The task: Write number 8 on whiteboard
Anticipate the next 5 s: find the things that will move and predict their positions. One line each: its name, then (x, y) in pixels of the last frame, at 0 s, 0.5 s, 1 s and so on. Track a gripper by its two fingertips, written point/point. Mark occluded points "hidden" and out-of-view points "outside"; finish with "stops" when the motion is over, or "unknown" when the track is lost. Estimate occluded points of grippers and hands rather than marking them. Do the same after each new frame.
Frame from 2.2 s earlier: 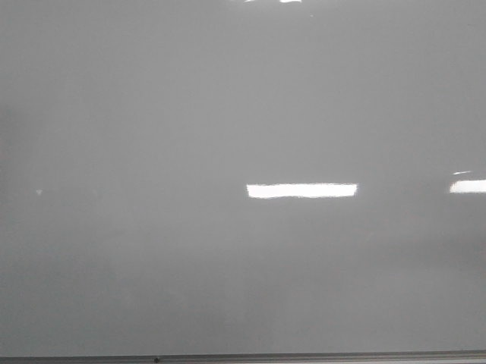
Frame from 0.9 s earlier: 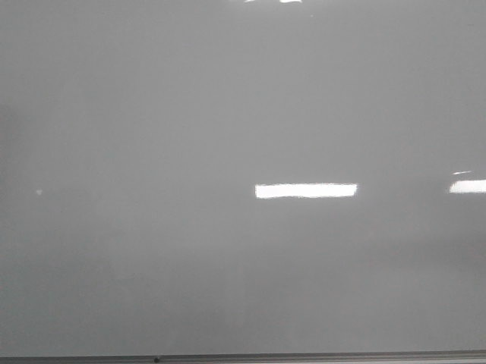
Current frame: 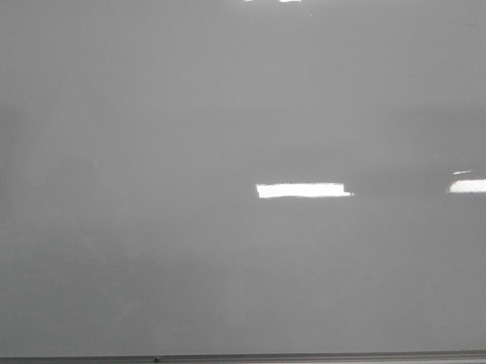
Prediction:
whiteboard marker with taped red piece: hidden hidden hidden hidden hidden hidden hidden (131, 67) (145, 75) (161, 86) (178, 97)
robot's left gripper: outside outside outside outside outside/(14, 206) outside outside (103, 109)/(108, 119) (164, 148)/(167, 166) (165, 149)/(167, 167) (156, 119)/(172, 198)
robot's right gripper: outside outside outside outside outside outside outside outside outside (124, 15)/(146, 11) (177, 38)/(186, 32)

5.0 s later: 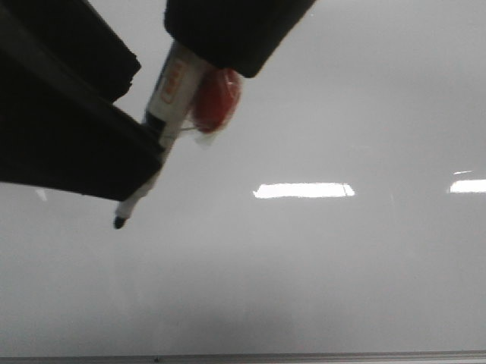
whiteboard marker with taped red piece: (176, 97) (236, 80) (270, 71) (237, 106) (252, 153) (217, 175) (218, 168) (272, 118) (262, 67) (163, 40) (90, 28)
robot's left gripper: (157, 120)/(172, 198) outside outside outside outside outside outside outside outside outside outside
robot's right gripper: (172, 37)/(182, 32) (344, 58)/(356, 60) (275, 34)/(288, 40) (223, 98)/(235, 102) (282, 133)/(293, 136) (235, 185)/(248, 186) (206, 155)/(220, 157) (291, 89)/(303, 94) (273, 40)/(286, 45) (182, 7)/(195, 16) outside

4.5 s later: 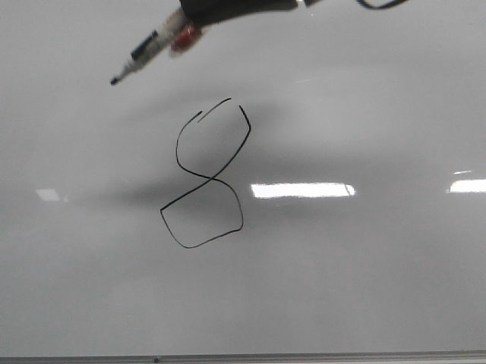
whiteboard marker with taped red piece: (163, 40) (89, 28) (19, 17) (28, 23) (33, 27) hidden hidden hidden hidden hidden hidden
robot's left gripper: outside outside (18, 105)/outside (13, 118)/(3, 141) (13, 121)/(6, 139) outside outside outside outside outside/(16, 191) outside
robot's right gripper: (181, 5)/(195, 14) outside outside outside outside outside stops

